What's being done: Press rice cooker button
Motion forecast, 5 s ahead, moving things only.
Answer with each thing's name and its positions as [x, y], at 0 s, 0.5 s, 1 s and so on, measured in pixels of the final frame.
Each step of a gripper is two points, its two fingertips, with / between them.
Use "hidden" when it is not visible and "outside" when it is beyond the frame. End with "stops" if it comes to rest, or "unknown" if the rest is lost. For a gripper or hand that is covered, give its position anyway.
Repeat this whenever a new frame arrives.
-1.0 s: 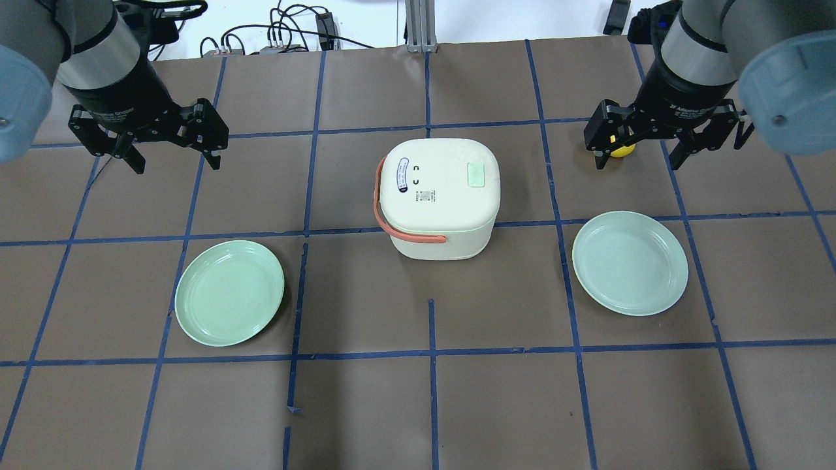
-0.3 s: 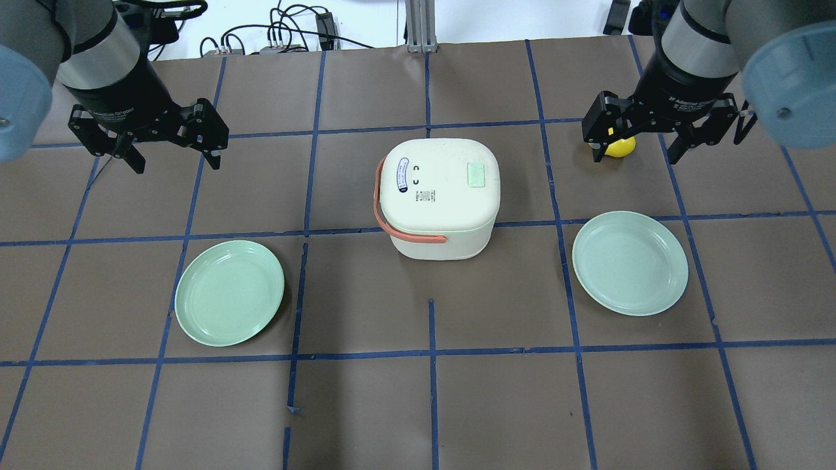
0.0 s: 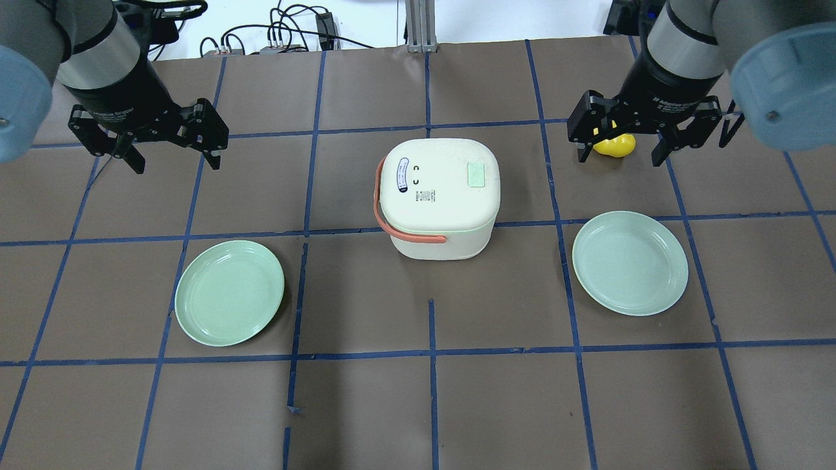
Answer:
robot's right gripper: [585, 156]/[654, 159] [525, 160]/[590, 163] [470, 154]/[510, 155] [473, 154]/[473, 154] [479, 155]/[479, 155] [483, 161]/[483, 161] [481, 168]/[481, 168] [481, 175]/[481, 175] [482, 166]/[482, 166] [466, 101]/[510, 105] [537, 60]/[593, 62]

